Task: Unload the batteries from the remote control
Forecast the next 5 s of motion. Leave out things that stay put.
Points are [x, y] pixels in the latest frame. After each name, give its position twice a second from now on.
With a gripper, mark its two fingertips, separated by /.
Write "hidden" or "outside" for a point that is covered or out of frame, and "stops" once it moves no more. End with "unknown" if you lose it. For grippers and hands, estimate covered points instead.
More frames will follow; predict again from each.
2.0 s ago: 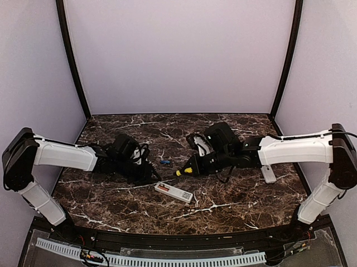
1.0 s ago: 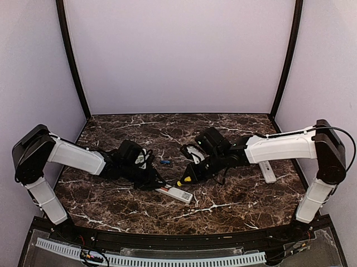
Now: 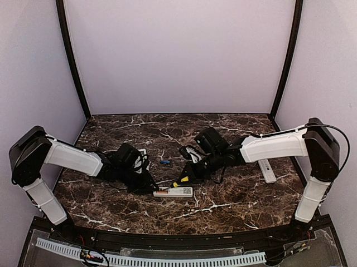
slim white remote with QR label: [173, 192] [181, 193] [190, 194] stops
orange battery: [162, 192] [172, 190] [182, 187] [185, 186] [186, 186] [189, 186] stops
yellow-handled screwdriver: [177, 184] [189, 180] [200, 177] [208, 182] [211, 194] [212, 196] [209, 187] [206, 182] stops
robot's left gripper: [154, 191]/[159, 189] [160, 188]/[164, 186] [178, 181]/[182, 179] [172, 170]/[179, 169] [163, 185]/[172, 183] [165, 184]/[173, 182] [174, 189]/[185, 190] [175, 194]/[186, 195] [178, 195]/[186, 196] [183, 196]/[188, 197] [184, 196]/[188, 197]
robot's right gripper: [179, 183]/[181, 183] [185, 180]/[187, 180] [202, 172]/[204, 172] [210, 181]/[212, 181] [213, 193]/[215, 193] [212, 197]/[215, 196] [211, 181]/[213, 181] [207, 181]/[209, 181] stops

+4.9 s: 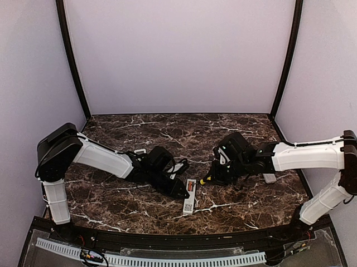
orange battery: [190, 186] [190, 186] [189, 186] [188, 186] [188, 186] [187, 180] [186, 173] stops
yellow-handled screwdriver: [204, 181] [204, 181] [204, 181] [204, 181] [204, 181] [203, 178] [209, 172] [217, 168] [216, 169] [213, 172] hidden
robot's left gripper: [184, 196]/[188, 197] [184, 196]/[187, 196] [184, 195]/[187, 196] [184, 196]/[187, 196] [185, 196]/[187, 196] [185, 196]/[187, 196] [184, 194]/[188, 195] [168, 169]/[180, 170] [132, 145]/[146, 143] [124, 147]/[138, 145] [123, 152]/[138, 149]
robot's right gripper: [205, 180]/[207, 181] [204, 180]/[206, 181] [205, 180]/[207, 181] [205, 181]/[207, 182] [205, 181]/[207, 182] [205, 178]/[206, 179] [210, 173]/[212, 175] [220, 167]/[222, 168] [217, 169]/[219, 169] [214, 172]/[217, 172] [212, 173]/[224, 177]

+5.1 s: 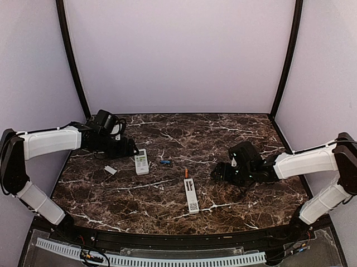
yellow-handled screwdriver: hidden hidden [212, 182] [204, 188] stops
wide white remote with display: [142, 162] [142, 162] [142, 162] [142, 162] [142, 162] [140, 162] [140, 154] [151, 125] [161, 125] [163, 128] [168, 128]
robot's left gripper: [123, 155]/[138, 152] [125, 160]/[140, 157] [125, 161]/[141, 158] [129, 163]/[144, 160] [132, 169]/[150, 166] [133, 168]/[146, 168] [129, 162]/[142, 161] [148, 134]/[155, 133] [158, 139]/[156, 139] [160, 142]/[157, 144] [152, 139]/[155, 141]
robot's right gripper: [212, 174]/[227, 178] [211, 176]/[230, 177] [204, 182]/[222, 176] [205, 178]/[224, 173] [211, 164]/[231, 164] [215, 163]/[234, 165] [213, 152]/[232, 155] [190, 128]/[199, 129] [162, 125]/[170, 124] [159, 120]/[162, 121] [164, 121]/[170, 122]

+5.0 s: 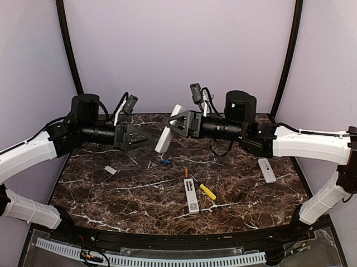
wide white remote with display: [169, 129] [165, 152] [160, 172] [157, 179] [158, 177] [158, 178] [159, 179] [158, 175] [153, 155] [151, 139] [152, 135]
robot's left gripper: [149, 138]/[153, 139] [111, 126]/[124, 120] [122, 153]/[133, 145] [135, 158]/[143, 151] [144, 165]/[150, 159] [148, 166]/[153, 163] [151, 170]/[155, 168] [150, 167]/[153, 166] [137, 149]/[139, 147] [133, 132]/[133, 131] [134, 130]/[134, 129]
robot's right gripper: [165, 121]/[171, 122] [164, 149]/[174, 147] [148, 170]/[158, 163] [149, 179]/[159, 171] [149, 178]/[159, 170] [150, 178]/[160, 170] [150, 179]/[160, 171] [151, 182]/[167, 170] [165, 156]/[184, 153] [162, 138]/[172, 143] [159, 138]/[161, 139]

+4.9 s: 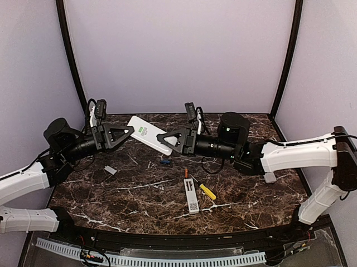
wide white remote with display: [152, 135] [156, 134] [166, 136] [163, 139] [162, 144] [161, 142] stops
robot's left gripper: [134, 130]/[133, 129] [134, 134]/[134, 128] [137, 132]/[141, 129] [146, 138]/[145, 137] [147, 139]/[145, 137] stops
robot's right gripper: [159, 138]/[162, 140] [163, 137]/[164, 138] [178, 138]/[180, 138] [171, 137]/[172, 137] [169, 143]/[170, 143] [169, 141]/[169, 141] [168, 139]/[171, 139] [171, 145]/[177, 146] [174, 141]/[178, 142] stops

